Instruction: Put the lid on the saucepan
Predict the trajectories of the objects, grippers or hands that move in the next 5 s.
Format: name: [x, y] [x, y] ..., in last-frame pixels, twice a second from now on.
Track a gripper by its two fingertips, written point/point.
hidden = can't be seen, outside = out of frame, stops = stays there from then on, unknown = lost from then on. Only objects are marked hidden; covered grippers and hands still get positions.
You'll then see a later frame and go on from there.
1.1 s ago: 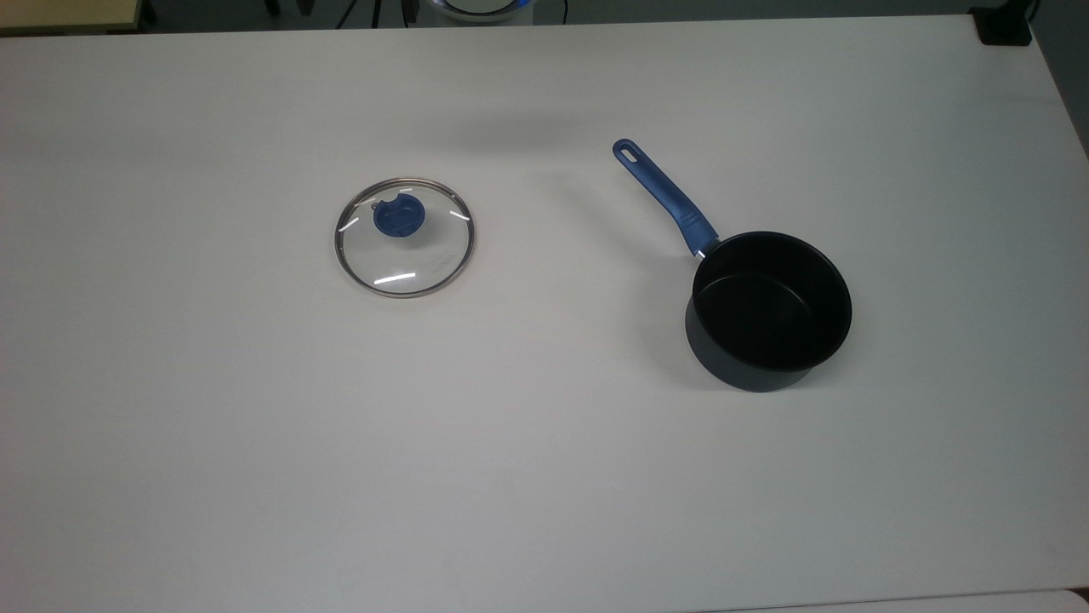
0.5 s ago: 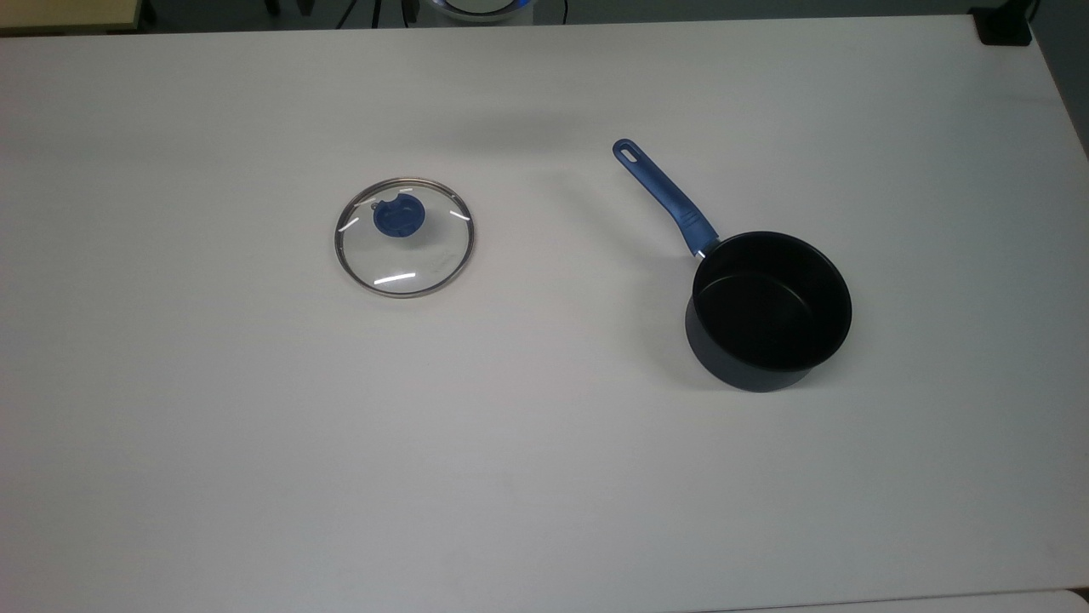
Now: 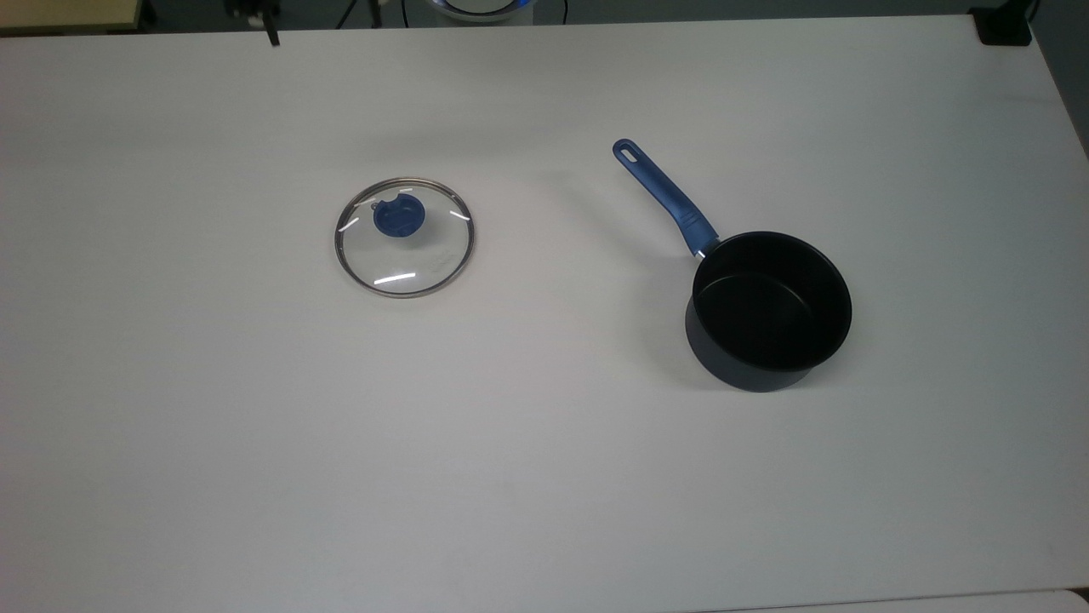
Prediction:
glass lid with blue knob: [405, 237] [405, 237] [405, 237] [406, 237] [413, 231] [477, 216] [676, 239] [797, 289] [801, 297] [787, 292] [778, 286]
black robot gripper: [276, 44]/[378, 31] [309, 168]/[397, 163] [343, 208]/[424, 203] [368, 233]/[443, 230] [381, 231]/[438, 229] [442, 213]/[506, 211] [637, 226]/[708, 231] [766, 282]/[834, 287] [772, 291]/[839, 297] [755, 284]/[825, 291] [726, 270]/[820, 279]

